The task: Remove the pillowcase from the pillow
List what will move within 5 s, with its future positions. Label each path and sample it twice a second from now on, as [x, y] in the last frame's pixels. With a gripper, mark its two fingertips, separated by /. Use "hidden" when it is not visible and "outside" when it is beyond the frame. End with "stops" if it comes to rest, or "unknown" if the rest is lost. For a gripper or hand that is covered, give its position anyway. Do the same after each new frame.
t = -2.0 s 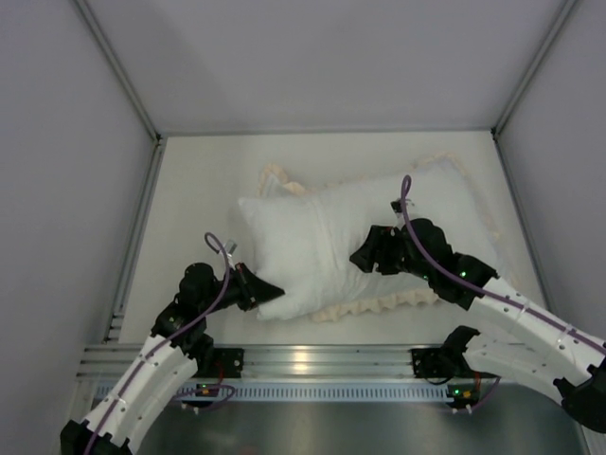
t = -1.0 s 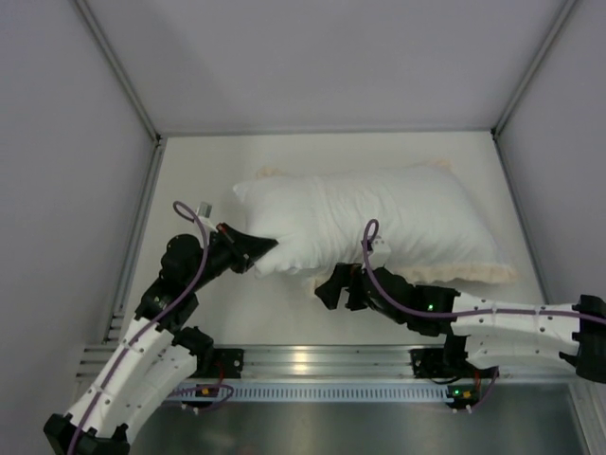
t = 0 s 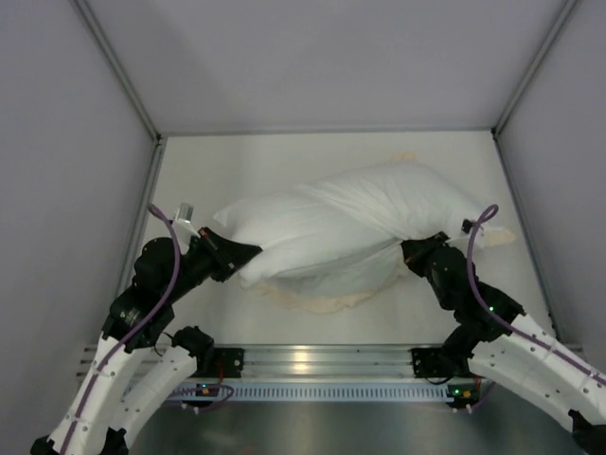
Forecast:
white pillow: [341, 223] [310, 233] [324, 228] [348, 233] [346, 244] [346, 248] [346, 248] [346, 248] [358, 250] [385, 259] [384, 259]
white pillowcase with cream ruffle: [382, 226] [369, 239] [365, 226] [391, 217] [394, 222] [396, 224] [397, 225] [397, 225] [412, 234] [448, 261] [444, 263]
robot's left gripper: [256, 247]/[256, 247] [228, 257]/[228, 256] [271, 267]/[271, 267] [320, 306]/[320, 306] [306, 322]/[306, 322] [302, 329]/[302, 329] [302, 329]/[302, 329] [302, 328]/[302, 328] [302, 327]/[303, 327] [298, 318]/[298, 318] [293, 324]/[293, 324]
robot's right gripper: [404, 241]/[405, 242] [491, 231]/[492, 231] [410, 222]/[437, 227] [350, 271]/[377, 270] [339, 222]/[371, 213] [310, 211]/[341, 193] [305, 231]/[331, 212] [321, 213]/[333, 207] [345, 190]/[346, 190] [435, 189]/[436, 189] [389, 191]/[424, 195]

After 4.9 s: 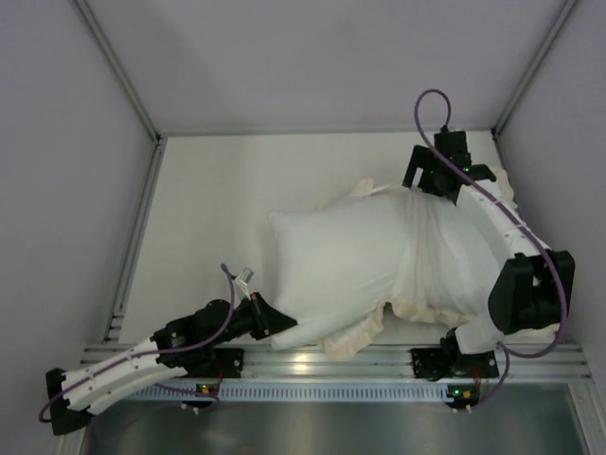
white pillow: [383, 264] [389, 242] [366, 243] [338, 242] [314, 242] [264, 245] [264, 250] [279, 249] [261, 244] [239, 240] [239, 240]
white pillowcase with cream ruffle: [445, 265] [440, 255] [421, 258] [396, 263] [380, 265] [359, 264] [358, 266] [345, 260] [333, 247] [304, 229] [304, 229]
robot's left gripper: [295, 322]/[295, 322] [308, 284]/[309, 284] [283, 269]/[284, 269] [250, 268]/[250, 268] [224, 266]/[224, 266] [165, 273]/[165, 273] [165, 278]/[165, 277] [205, 277]/[205, 277] [192, 277]/[192, 276] [179, 280]/[179, 280] [182, 280]/[182, 280]
robot's right gripper: [407, 183]/[438, 191] [408, 230]/[443, 235] [381, 254]/[412, 256] [377, 257]/[396, 258] [391, 259]/[391, 259] [393, 233]/[393, 233] [387, 229]/[406, 234] [365, 260]/[393, 257] [329, 271]/[361, 265] [356, 231]/[388, 234] [405, 255]/[425, 276]

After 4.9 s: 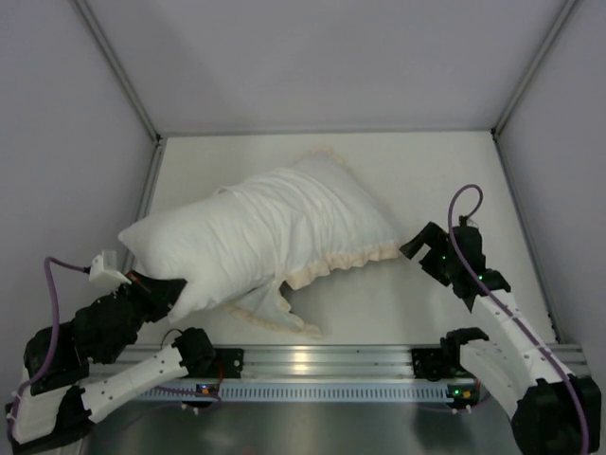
white pillow: [239, 240] [240, 240] [241, 240] [236, 241] [197, 262] [211, 259] [221, 258] [221, 258] [221, 258] [223, 257] [231, 263]
white pillowcase with cream ruffle: [304, 229] [305, 229] [305, 229] [307, 230] [282, 255] [291, 250] [296, 246] [296, 246] [296, 246] [303, 244] [331, 244]
robot's left gripper: [182, 280]/[182, 280] [185, 281]/[185, 281] [187, 281]/[187, 281] [180, 282]/[180, 282] [108, 288]/[108, 288] [147, 288]/[147, 287] [146, 290]/[146, 290] [144, 291]/[144, 291] [144, 291]/[144, 291] [145, 291]/[145, 291] [148, 294]/[148, 294]
robot's right gripper: [401, 247]/[425, 265] [408, 238]/[415, 262] [406, 238]/[407, 244] [408, 218]/[408, 219] [475, 147]/[475, 147] [398, 226]/[418, 239] [394, 248]/[404, 267] [398, 220]/[402, 237] [390, 224]/[391, 231] [405, 203]/[405, 203] [449, 160]/[449, 160]

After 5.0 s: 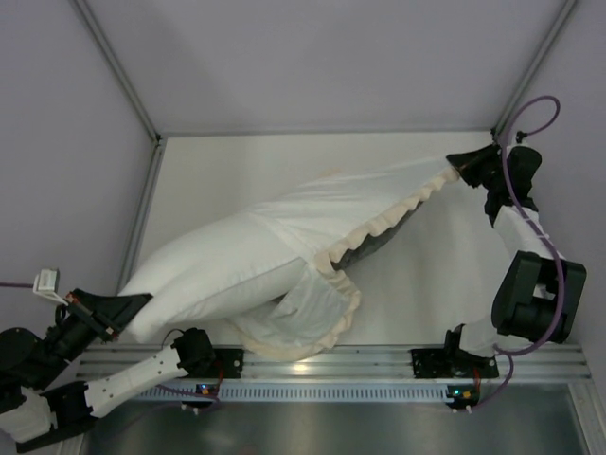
white pillow: [232, 264] [240, 247] [242, 235] [235, 253] [241, 267] [285, 248] [262, 257] stops
white pillowcase with cream ruffle: [333, 245] [356, 205] [377, 176] [432, 195] [445, 209] [445, 221] [438, 217] [438, 217] [439, 208] [437, 202] [437, 201]
robot's left gripper: [148, 295]/[148, 294] [141, 293]/[141, 293] [129, 289]/[129, 289] [111, 287]/[111, 287] [115, 284]/[115, 284] [180, 286]/[180, 286] [145, 282]/[145, 282] [143, 282]/[143, 282] [143, 282]/[143, 282] [149, 284]/[149, 284] [153, 285]/[153, 285]
robot's right gripper: [450, 157]/[451, 157] [475, 100]/[475, 101] [482, 67]/[482, 67] [541, 65]/[542, 65] [541, 78]/[542, 78] [443, 154]/[456, 163] [408, 221]/[425, 230] [376, 265]/[376, 265] [387, 224]/[387, 224] [399, 203]/[412, 211] [374, 235]/[400, 240]

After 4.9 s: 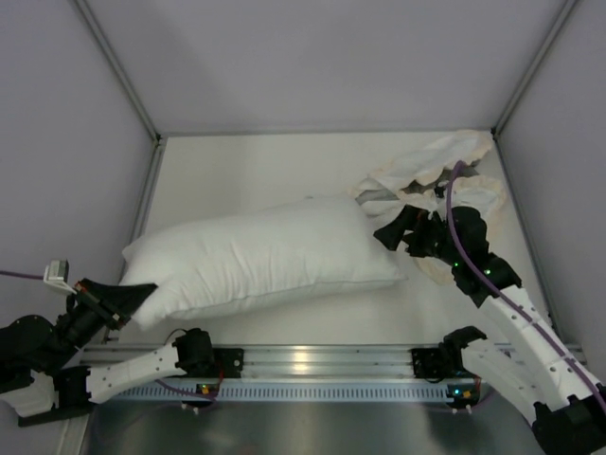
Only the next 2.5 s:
white pillow: [264, 259] [252, 259] [240, 267] [221, 231] [255, 220] [267, 217]
white pillowcase with cream ruffle: [437, 201] [437, 201] [433, 203] [429, 207] stops
robot's left gripper: [153, 285]/[153, 285] [153, 287]/[153, 287] [142, 286]/[142, 285] [155, 288]/[155, 288] [247, 305]/[248, 304] [248, 306]/[276, 302]
robot's right gripper: [375, 232]/[401, 237] [358, 260]/[372, 262] [333, 239]/[333, 239] [289, 159]/[289, 159] [313, 155]/[324, 157] [339, 176]/[369, 177]

